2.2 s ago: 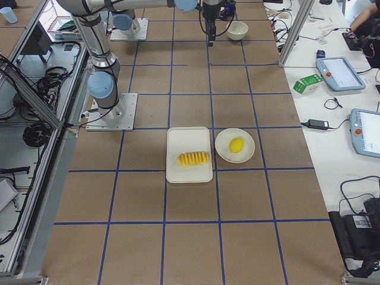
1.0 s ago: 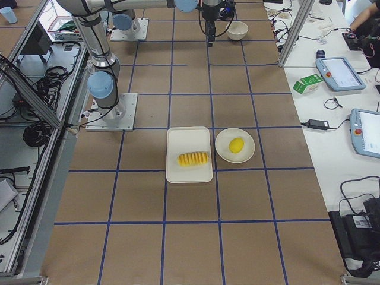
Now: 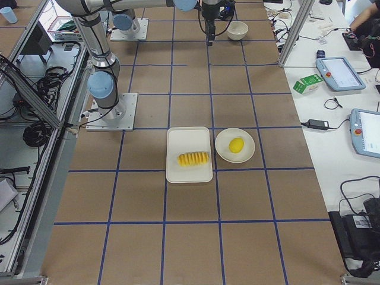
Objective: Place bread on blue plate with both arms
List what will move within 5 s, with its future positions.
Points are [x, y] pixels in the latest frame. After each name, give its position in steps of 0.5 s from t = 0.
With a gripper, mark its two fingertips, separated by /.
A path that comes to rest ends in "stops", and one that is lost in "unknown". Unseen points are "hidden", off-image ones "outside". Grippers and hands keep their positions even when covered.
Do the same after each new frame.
robot's right gripper: [208, 34]/[210, 45] [208, 34]/[210, 46] [208, 34]/[210, 46] [207, 36]/[210, 47] [207, 54]/[211, 66] [202, 91]/[206, 106] [193, 130]/[196, 147] [191, 146]/[194, 163] [192, 150]/[196, 166] stops

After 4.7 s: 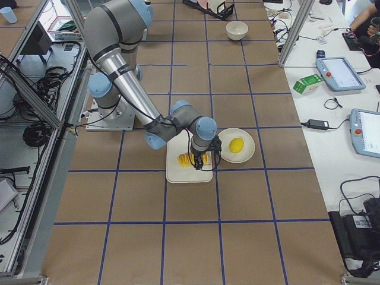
yellow ridged bread roll: [193, 159] [193, 159] [193, 159] [193, 159] [193, 159] [193, 157] [195, 148] [197, 139] [200, 128] [203, 116] [206, 104]
blue plate: hidden hidden hidden hidden hidden hidden hidden hidden hidden [221, 33] [215, 48]
robot's left gripper: outside outside outside outside outside outside outside outside outside [214, 28]/[214, 28] [208, 44]/[208, 44]
robot's right gripper: [193, 150]/[196, 166] [194, 152]/[197, 168] [194, 152]/[197, 168] [194, 153]/[196, 168] [194, 158]/[195, 163] [195, 157]/[195, 159] [196, 150]/[197, 152] [199, 139]/[199, 141] [202, 127]/[202, 128] [205, 115]/[206, 117] [208, 101]/[209, 103]

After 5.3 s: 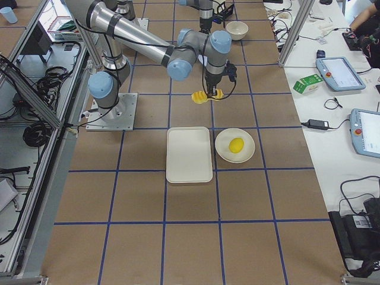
yellow ridged bread roll: [207, 96] [210, 83] [213, 71] [216, 59] [213, 62] [211, 64] stops
robot's left gripper: [205, 48]/[205, 48] [204, 51]/[204, 51] [207, 44]/[212, 47] [216, 20]/[223, 24] outside/[218, 1] outside outside outside stops
robot's right gripper: [209, 94]/[209, 96] [211, 83]/[211, 85] [214, 70]/[214, 71] [217, 59]/[217, 60] [216, 55]/[216, 57] [213, 56]/[213, 61] [220, 46]/[221, 57] [221, 34]/[225, 46] [210, 30]/[213, 42] [204, 40]/[206, 52] [206, 44]/[207, 56]

